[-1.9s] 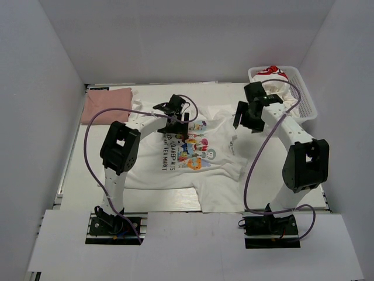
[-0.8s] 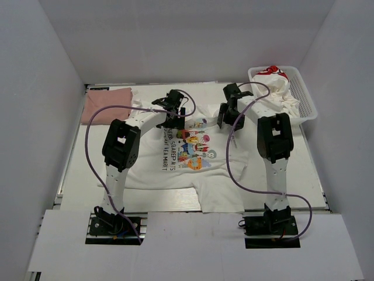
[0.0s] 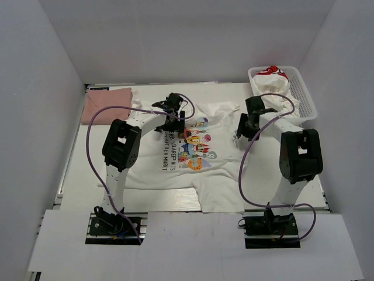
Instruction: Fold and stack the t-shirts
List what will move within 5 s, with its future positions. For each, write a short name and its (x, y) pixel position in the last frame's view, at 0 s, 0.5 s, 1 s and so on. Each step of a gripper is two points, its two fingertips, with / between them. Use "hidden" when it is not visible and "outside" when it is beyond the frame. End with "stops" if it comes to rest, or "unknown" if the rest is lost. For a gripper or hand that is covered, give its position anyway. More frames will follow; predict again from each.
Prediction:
white cartoon-print t-shirt: (184, 151) (184, 151) (184, 151) (184, 151) (184, 151) (185, 151) (187, 150) (188, 150) (188, 150) (191, 145) (195, 136)
robot's left gripper: (162, 131)/(179, 132) (162, 132)/(179, 132) (162, 132)/(179, 133) (162, 132)/(179, 133) (162, 132)/(179, 133) (162, 132)/(179, 133) (164, 132)/(181, 132) (165, 131)/(182, 132) (150, 116)/(166, 114) (152, 109)/(168, 106) (156, 100)/(171, 96)
robot's right gripper: (238, 137)/(248, 140) (231, 139)/(240, 140) (229, 134)/(238, 135) (231, 131)/(239, 133) (227, 127)/(235, 129) (235, 124)/(235, 124) (251, 121)/(257, 121) (231, 120)/(248, 120) (210, 116)/(225, 116) (215, 107)/(230, 107) (220, 92)/(234, 91)

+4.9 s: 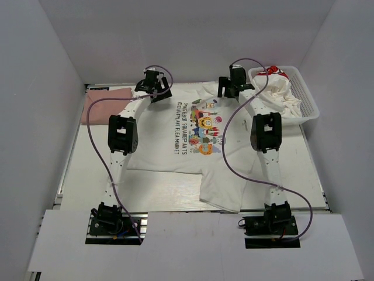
white cartoon-print t-shirt: (195, 136) (195, 136) (195, 136) (203, 137) (206, 138) (206, 138) (207, 139) (207, 139) (207, 139) (201, 136) (198, 130)
robot's left gripper: (156, 101)/(170, 96) (145, 113)/(162, 108) (132, 149)/(149, 140) (130, 152)/(146, 142) (142, 126)/(159, 120) (154, 113)/(169, 110) (132, 116)/(147, 111) (135, 105)/(150, 101) (142, 116)/(157, 113) (141, 112)/(156, 110) (142, 103)/(157, 102)
robot's right gripper: (220, 94)/(234, 95) (199, 98)/(215, 96) (216, 150)/(233, 151) (232, 150)/(249, 153) (234, 144)/(251, 145) (232, 147)/(249, 148) (236, 144)/(253, 148) (236, 145)/(252, 148) (226, 121)/(243, 122) (223, 115)/(239, 115) (222, 106)/(237, 106)

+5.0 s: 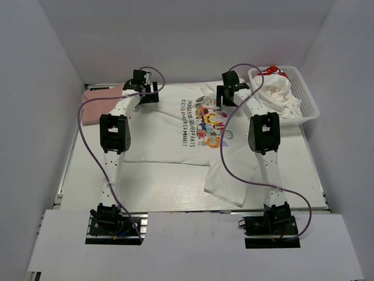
white cartoon-print t-shirt: (198, 129) (198, 129) (198, 129) (198, 129) (198, 130) (198, 132) (198, 130) (195, 122) (193, 116) stops
robot's left gripper: (142, 103)/(157, 102) (137, 108)/(154, 104) (116, 172)/(131, 159) (122, 162)/(126, 157) (126, 162)/(126, 162) (124, 169)/(124, 169) (126, 165)/(126, 165) (125, 141)/(125, 141) (127, 125)/(127, 125) (125, 123)/(136, 112) (122, 123)/(135, 112)
robot's right gripper: (222, 106)/(237, 106) (212, 105)/(229, 100) (219, 169)/(236, 161) (219, 191)/(238, 185) (223, 200)/(232, 196) (236, 198)/(236, 198) (234, 183)/(234, 183) (235, 140)/(235, 140) (238, 113)/(238, 113) (227, 104)/(243, 103) (220, 117)/(237, 117)

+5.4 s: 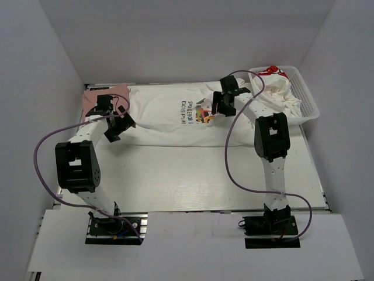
white cartoon-print t-shirt: (193, 115) (193, 115) (193, 115) (194, 119) (197, 143) (197, 146) stops
robot's left gripper: (120, 138)/(134, 127) (118, 135)/(132, 124) (127, 130)/(140, 119) (142, 136)/(154, 125) (130, 180)/(144, 167) (123, 153)/(138, 140) (126, 155)/(141, 143) (126, 133)/(141, 123) (129, 122)/(144, 113) (133, 121)/(145, 113) (138, 119)/(143, 114)
robot's right gripper: (214, 114)/(226, 115) (202, 102)/(215, 106) (216, 112)/(231, 117) (227, 133)/(242, 139) (231, 169)/(247, 174) (210, 161)/(226, 161) (194, 145)/(209, 144) (209, 116)/(225, 117) (225, 99)/(241, 101) (228, 93)/(243, 95) (229, 94)/(244, 96)

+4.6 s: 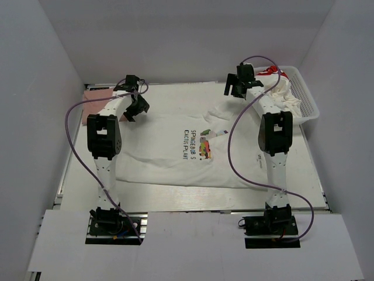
white cartoon-print t-shirt: (196, 148) (197, 147) (197, 146) (197, 146) (197, 147) (197, 146) (197, 148) (197, 149) (195, 153) (194, 156) (193, 159)
robot's left gripper: (134, 121)/(145, 113) (138, 118)/(142, 114) (142, 116)/(142, 116) (142, 116)/(142, 116) (141, 120)/(141, 120) (141, 119)/(141, 119) (140, 113)/(140, 113) (137, 120)/(137, 120) (133, 125)/(133, 125) (129, 133)/(129, 132) (128, 145)/(128, 145)
robot's right gripper: (228, 93)/(243, 96) (229, 95)/(244, 97) (230, 96)/(245, 98) (230, 92)/(245, 94) (231, 95)/(245, 99) (241, 97)/(241, 97) (246, 93)/(246, 93) (252, 111)/(252, 111) (256, 129)/(256, 129) (257, 142)/(257, 142) (253, 151)/(253, 151)

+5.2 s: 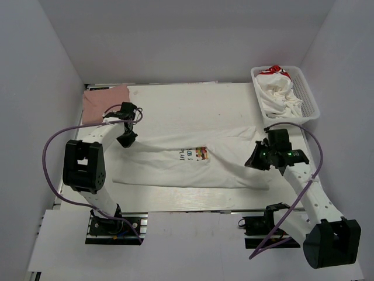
white cartoon-print t-shirt: (193, 160) (193, 161) (192, 162) (192, 162) (192, 162) (192, 162) (192, 162) (188, 160) (179, 153) (176, 148) (176, 148)
robot's left gripper: (127, 146)/(127, 146) (126, 150)/(126, 150) (122, 149)/(124, 147) (112, 155)/(125, 141) (129, 147)/(143, 135) (112, 167)/(125, 156) (122, 120)/(139, 109) (139, 160)/(156, 154) (149, 182)/(166, 175) (157, 165)/(175, 160) (154, 185)/(172, 185)
robot's right gripper: (246, 164)/(246, 164) (234, 163)/(250, 169) (231, 153)/(246, 159) (231, 153)/(246, 157) (221, 146)/(235, 151) (224, 157)/(239, 162) (234, 155)/(251, 161) (234, 166)/(250, 172) (211, 111)/(226, 113) (197, 101)/(211, 100) (190, 111)/(205, 110)

